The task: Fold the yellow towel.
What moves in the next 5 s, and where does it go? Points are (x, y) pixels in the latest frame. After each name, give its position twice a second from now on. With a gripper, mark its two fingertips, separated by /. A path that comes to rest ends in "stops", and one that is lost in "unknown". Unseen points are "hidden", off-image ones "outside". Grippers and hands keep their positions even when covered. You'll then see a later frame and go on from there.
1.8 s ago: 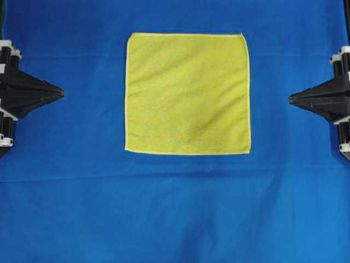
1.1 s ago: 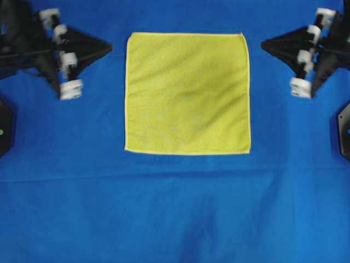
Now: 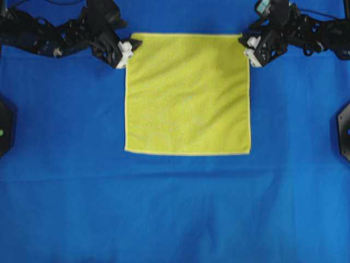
yellow towel: (188, 94) (188, 91) (190, 89) (191, 90) (190, 108) (190, 116) stops
robot's left gripper: (128, 22)/(144, 44) (134, 31)/(138, 36) (136, 27)/(139, 31) (138, 36)/(140, 40) (137, 98)/(137, 103) (136, 135)/(136, 140) (137, 131)/(136, 147) (142, 106)/(141, 135) (142, 82)/(146, 108) (137, 79)/(143, 103) (139, 92)/(140, 96)
robot's right gripper: (237, 44)/(255, 24) (241, 40)/(247, 33) (243, 31)/(249, 24) (242, 38)/(248, 31) (247, 95)/(250, 86) (247, 125)/(249, 116) (246, 139)/(248, 125) (242, 130)/(248, 100) (241, 100)/(253, 74) (240, 103)/(251, 79) (243, 97)/(246, 89)

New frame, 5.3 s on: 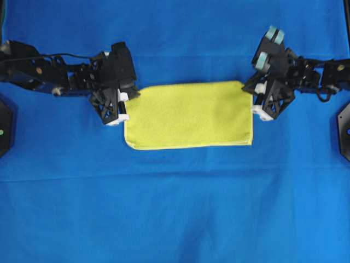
yellow towel: (189, 116) (193, 95) (198, 90) (203, 84) (206, 79) (223, 82) (252, 89) (226, 97) (207, 100) (206, 100) (201, 101)
robot's left gripper: (138, 92)/(139, 96) (135, 89)/(136, 94) (132, 92)/(133, 98) (173, 133)/(172, 139) (215, 141)/(215, 147) (238, 143)/(237, 149) (267, 149)/(266, 155) (217, 147)/(217, 152) (196, 149)/(196, 155) (195, 145)/(192, 180) (181, 134)/(179, 168)
robot's right gripper: (243, 93)/(247, 84) (252, 77)/(256, 66) (254, 66)/(259, 56) (233, 22)/(239, 13) (198, 4)/outside (220, 11)/(227, 2) (251, 22)/(258, 14) (210, 28)/(216, 20) (189, 34)/(195, 25) (186, 44)/(202, 16) (190, 49)/(205, 21)

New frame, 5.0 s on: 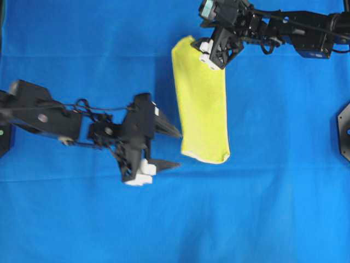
yellow towel: (201, 101) (197, 102) (194, 102) (194, 102) (194, 102) (194, 102) (194, 101) (195, 97) (196, 93) (198, 91) (198, 109)
robot's left gripper: (181, 134)/(180, 169) (139, 107)/(138, 143) (107, 75)/(110, 109) (107, 74)/(110, 108) (135, 45)/(143, 78) (167, 24)/(179, 51) (171, 29)/(182, 52) (175, 38)/(179, 46) (178, 28)/(181, 36) (178, 29)/(181, 38) (172, 90)/(173, 99)
robot's right gripper: (190, 49)/(205, 21) (213, 66)/(226, 35) (247, 84)/(257, 51) (248, 87)/(258, 54) (240, 73)/(251, 39) (219, 55)/(234, 28) (213, 56)/(227, 33) (215, 50)/(220, 42) (219, 38)/(225, 30) (222, 41)/(227, 32) (224, 92)/(227, 82)

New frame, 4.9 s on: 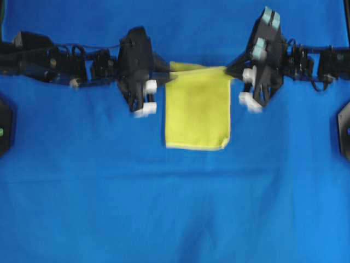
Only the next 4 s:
yellow towel: (198, 107) (197, 116) stops
robot's left gripper: (174, 75)/(176, 84) (169, 125)/(169, 134) (172, 126)/(172, 139) (169, 119)/(168, 148) (138, 112)/(135, 144) (76, 99)/(72, 134) (56, 100)/(51, 134) (56, 100)/(51, 134) unknown
robot's right gripper: (225, 81)/(229, 71) (222, 121)/(225, 111) (220, 127)/(223, 117) (218, 146)/(222, 117) (243, 140)/(244, 104) (294, 129)/(292, 90) (299, 133)/(296, 95) (299, 131)/(296, 94) unknown

